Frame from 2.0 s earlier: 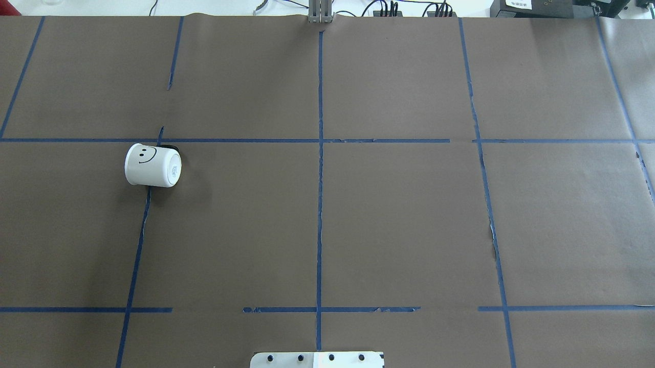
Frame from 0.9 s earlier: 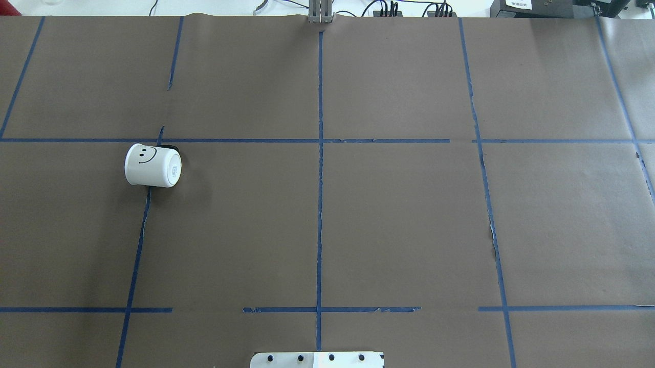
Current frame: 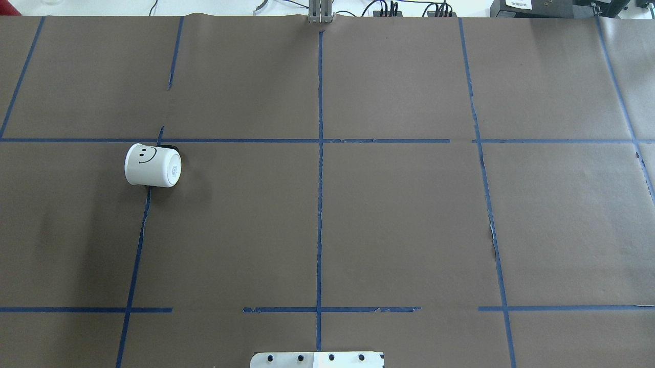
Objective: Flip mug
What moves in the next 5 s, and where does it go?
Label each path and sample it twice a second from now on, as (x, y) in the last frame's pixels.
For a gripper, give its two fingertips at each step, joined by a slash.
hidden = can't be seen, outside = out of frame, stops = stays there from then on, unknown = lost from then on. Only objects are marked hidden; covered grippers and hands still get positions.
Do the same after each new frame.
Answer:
robot's left gripper: outside (12, 135)/(38, 120) (54, 126)/(68, 107) (92, 133)/(102, 115) (113, 151)/(124, 139) (121, 155)/(132, 143) (130, 150)/(141, 139) (135, 153)/(146, 142) (142, 159)/(152, 149) (151, 161)/(156, 155) (148, 163)/(151, 160)

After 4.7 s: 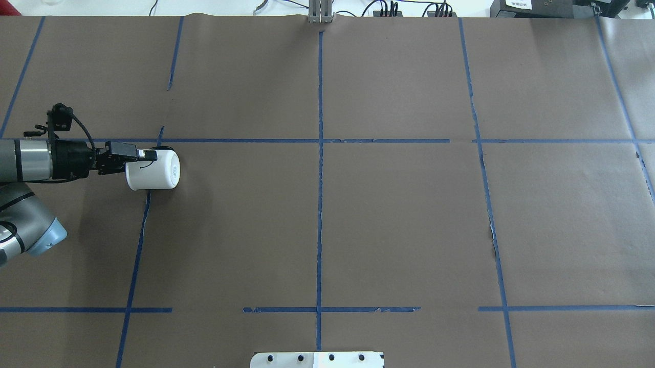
white smiley mug: (152, 169) (144, 169) (146, 166) (158, 159) (183, 147) (225, 153) (266, 160) hidden hidden hidden hidden
robot's left gripper: (151, 162)/(155, 157) (146, 163)/(147, 162) (147, 160)/(147, 159) (162, 150)/(163, 149) (198, 133)/(199, 131) (253, 125)/(255, 124) (296, 149)/(299, 148) (328, 173)/(331, 172) (330, 170)/(332, 170) (325, 166)/(328, 165) (327, 166)/(329, 165)

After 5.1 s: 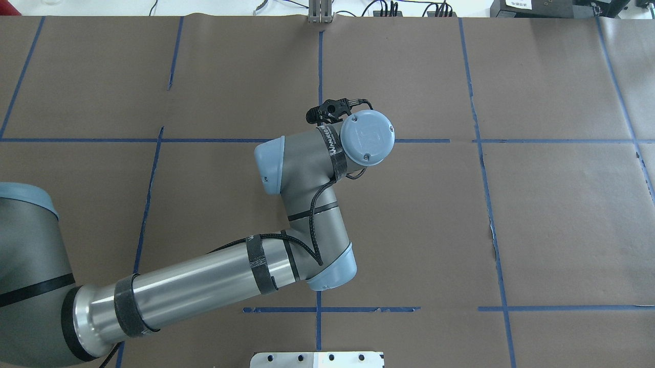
robot's left gripper: (327, 166)/(329, 165) (330, 166)/(332, 165) (334, 166)/(336, 165) (331, 167)/(338, 165) (322, 169)/(352, 160) (314, 146)/(352, 137) (261, 115)/(304, 111) (137, 74)/(183, 80) outside outside outside

